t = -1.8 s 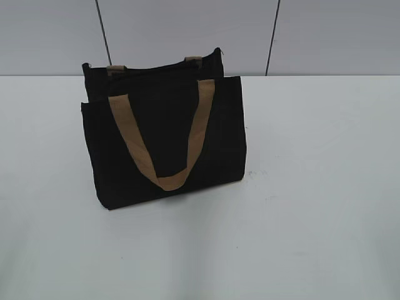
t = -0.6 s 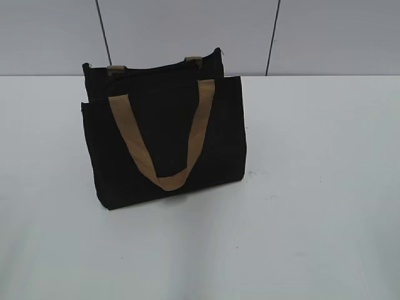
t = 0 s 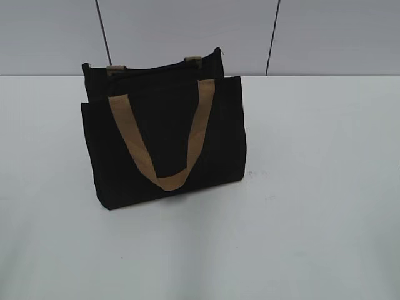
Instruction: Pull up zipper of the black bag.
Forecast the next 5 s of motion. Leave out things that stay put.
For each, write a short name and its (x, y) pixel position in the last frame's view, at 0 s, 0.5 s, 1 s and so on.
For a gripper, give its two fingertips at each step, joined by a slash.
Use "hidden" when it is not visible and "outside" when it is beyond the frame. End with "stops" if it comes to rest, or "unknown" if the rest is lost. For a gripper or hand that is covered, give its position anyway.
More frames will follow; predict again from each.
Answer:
robot's left gripper: outside outside outside outside (11, 103)/(27, 119) (46, 97)/(57, 113) (73, 124)/(80, 142) (90, 136)/(97, 153) (104, 142)/(110, 158) (105, 137)/(111, 146) (92, 126)/(93, 127)

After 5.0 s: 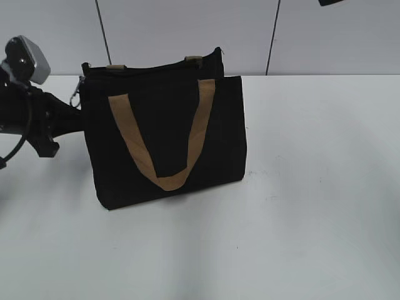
metal zipper pull with ring: (76, 93) (93, 85) (98, 75) (99, 71) hidden hidden hidden (96, 69) stops
robot's left gripper: (90, 120)/(90, 121) (61, 60)/(62, 61) (55, 26)/(56, 27) stops
robot's right gripper: outside outside outside (127, 33)/(147, 16) (102, 75)/(126, 62) (98, 79)/(123, 64) (96, 79)/(120, 64) (101, 85)/(116, 76) (110, 82)/(110, 82) (103, 76)/(119, 58) (105, 84)/(119, 59)

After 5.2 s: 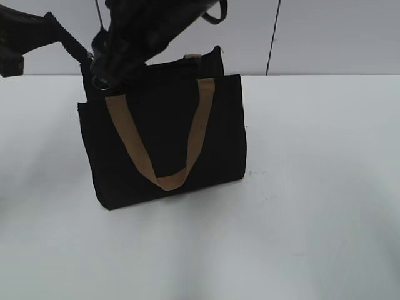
metal zipper pull with ring: (98, 73) (98, 72) (97, 70) (97, 70) (98, 68) (102, 72) (107, 73) (116, 74) (146, 70) (188, 60) (206, 58)
robot's left gripper: (55, 31)/(56, 31) (54, 27)/(55, 28) (56, 25)/(56, 26) (56, 25)/(56, 26) (56, 25)/(56, 26) (53, 43)/(54, 44) (44, 93)/(45, 94) (35, 105)/(36, 106) stops
robot's right gripper: (102, 70)/(118, 48) (107, 87)/(116, 70) (100, 84)/(109, 69) (101, 84)/(108, 72) (106, 79)/(106, 79) (110, 79)/(110, 79) (127, 75)/(127, 75) (135, 72)/(135, 72) (165, 68)/(165, 68) (205, 58)/(205, 58) (224, 55)/(224, 55)

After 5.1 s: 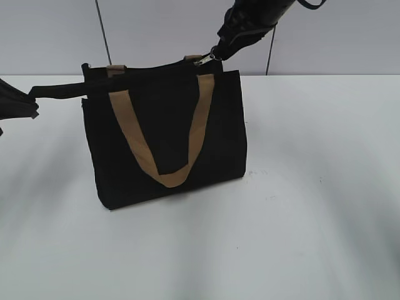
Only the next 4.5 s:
metal zipper pull with ring: (208, 58) (203, 71) stops
robot's left gripper: (35, 105)/(36, 106) (30, 92)/(43, 113) (27, 97)/(41, 116) outside/(5, 97) outside outside outside outside outside outside
robot's right gripper: (225, 57)/(225, 57) (221, 53)/(235, 41) (258, 51)/(265, 33) (334, 20)/(355, 4) outside outside outside outside outside outside

